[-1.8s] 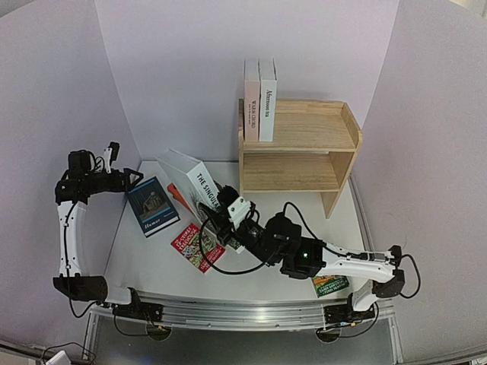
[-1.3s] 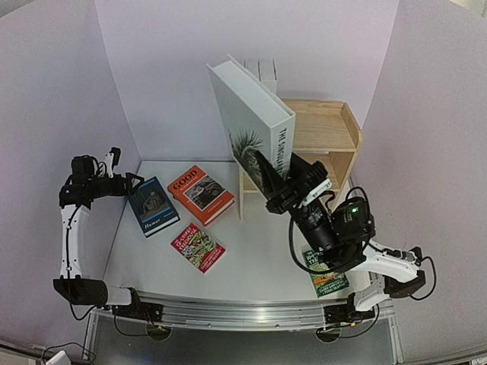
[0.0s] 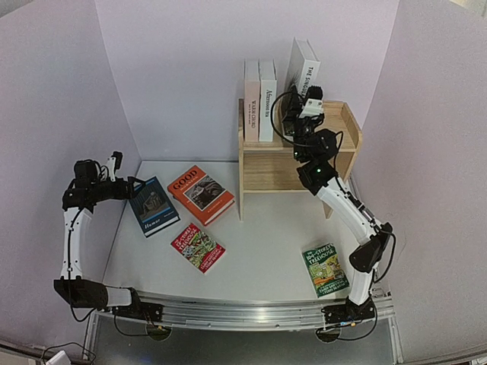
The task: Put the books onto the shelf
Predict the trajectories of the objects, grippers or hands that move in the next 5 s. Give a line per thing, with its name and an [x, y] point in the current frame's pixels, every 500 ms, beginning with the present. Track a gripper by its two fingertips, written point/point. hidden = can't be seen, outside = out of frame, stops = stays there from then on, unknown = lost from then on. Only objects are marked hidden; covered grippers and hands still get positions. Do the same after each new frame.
white book The Singularity: [298, 87] [295, 90] [293, 93] [294, 95] [293, 95] [293, 95] [291, 95] [288, 95] [285, 94] stops
right gripper: [291, 97]/[306, 100] [288, 99]/[305, 102] [286, 101]/[305, 103] [288, 104]/[315, 105] [301, 105]/[321, 105] [304, 117]/[305, 120] [296, 122]/[298, 125] [290, 122]/[292, 125] [285, 121]/[286, 124] [280, 123]/[282, 126] [278, 124]/[280, 127]

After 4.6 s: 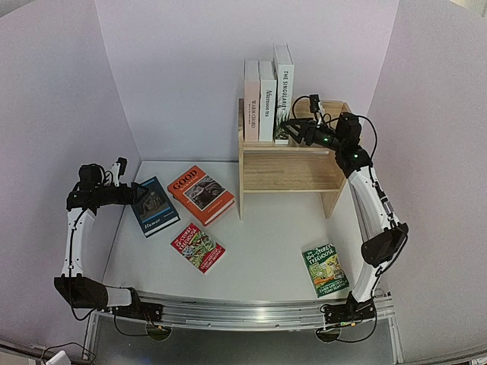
left gripper: [149, 188]/[148, 190] [150, 189]/[149, 192] [150, 190]/[149, 192] [151, 191]/[150, 193] [151, 191]/[150, 194] [151, 192]/[150, 194] [151, 192]/[150, 195] [158, 191]/[157, 194] [171, 188]/[169, 191] [184, 184]/[180, 188] [182, 185]/[178, 188]
right gripper: [280, 123]/[282, 126] [278, 124]/[279, 127] [279, 125]/[281, 129] [278, 126]/[279, 129] [274, 129]/[276, 132] [274, 130]/[275, 133] [278, 133]/[280, 136] [281, 144]/[283, 147] [279, 160]/[280, 163] [276, 175]/[278, 178] [274, 181]/[276, 184]

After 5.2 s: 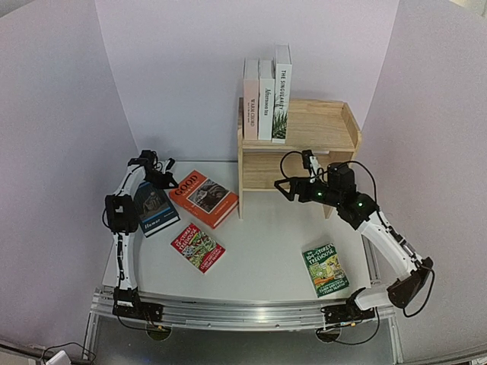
orange book GOOD: [204, 199] [202, 207] [200, 216] [198, 221] [198, 222] [199, 218] [202, 214] [204, 195] [228, 163] [304, 128] [375, 96]
left gripper: [179, 186]/[176, 188] [176, 195]/[173, 197] [172, 204]/[170, 207] [170, 211]/[167, 214] [170, 210]/[168, 213] [170, 209]/[168, 212] [170, 195]/[168, 197] [160, 170]/[159, 172] [148, 165]/[147, 168] [149, 169]/[148, 171] [150, 173]/[149, 175]
right gripper: [274, 182]/[275, 185] [246, 194]/[245, 203] [215, 208]/[212, 222] [194, 218]/[190, 235] [194, 221]/[192, 235] [199, 215]/[196, 229] [202, 214]/[200, 225] [207, 198]/[213, 203] [230, 172]/[251, 169] [304, 139]/[326, 145] [374, 108]/[397, 122]

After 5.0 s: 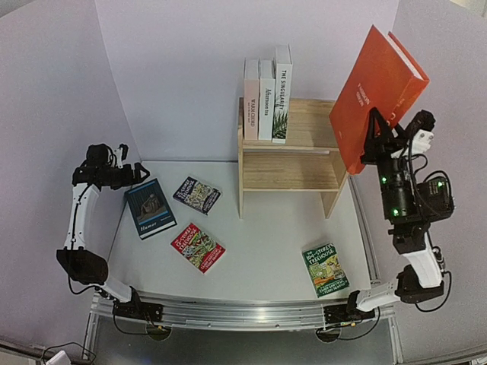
orange book GOOD: [375, 96] [349, 96] [321, 97] [308, 96] [306, 96] [304, 97] [304, 97] [303, 97] [302, 96] stops
right gripper: [374, 108]/[397, 122] [345, 105]/[366, 114] [315, 102]/[332, 106] [301, 100]/[318, 102] [294, 106]/[320, 106] [291, 112]/[320, 111] [292, 117]/[317, 116] [308, 128]/[312, 128] [301, 123]/[304, 124] [294, 118]/[296, 120] [296, 117]/[297, 120]

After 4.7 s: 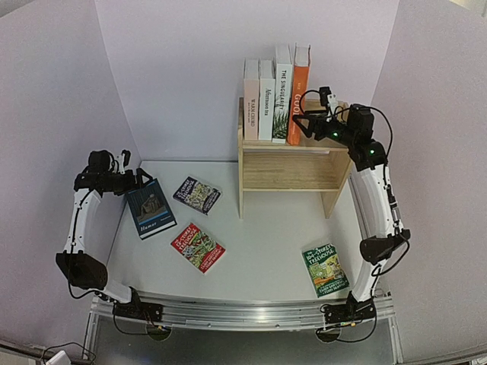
left gripper: [153, 178]/[152, 180] [153, 178]/[152, 181] [154, 178]/[153, 181] [154, 179]/[153, 181] [154, 179]/[153, 181] [154, 180]/[153, 182] [154, 180]/[153, 183] [154, 181]/[153, 183] [154, 182]/[153, 184] [155, 183]/[154, 185] [157, 192]/[155, 195]
right gripper: [292, 116]/[294, 119] [297, 117]/[298, 120] [302, 118]/[303, 121] [313, 109]/[314, 112] [311, 97]/[313, 98] [305, 95]/[307, 95] [299, 96]/[301, 96] [299, 96]/[301, 96] [299, 98]/[302, 97] [304, 99]/[307, 98] [312, 109]/[315, 107]

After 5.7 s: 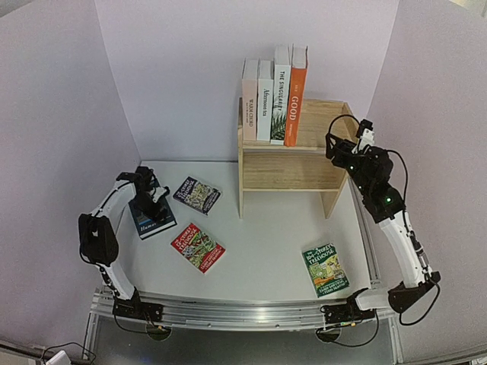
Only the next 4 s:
dark blue book Humor: [151, 209] [151, 206] [151, 203] [155, 209] [164, 224] [171, 239] [174, 240] [174, 239] [184, 246]
left gripper: [164, 218]/[158, 222] [159, 212]/[156, 218] [154, 206]/[154, 213] [155, 210]/[155, 217] [161, 223]/[158, 230] [164, 241]/[160, 248] [166, 243]/[162, 250] [167, 243]/[163, 249] [162, 235]/[163, 250]
right gripper: [326, 135]/[330, 134] [315, 148]/[318, 147] [302, 162]/[305, 160] [276, 185]/[279, 185] [231, 221]/[234, 225] [186, 230]/[189, 235] [185, 232]/[189, 237] [187, 231]/[190, 236] [198, 237]/[200, 241]

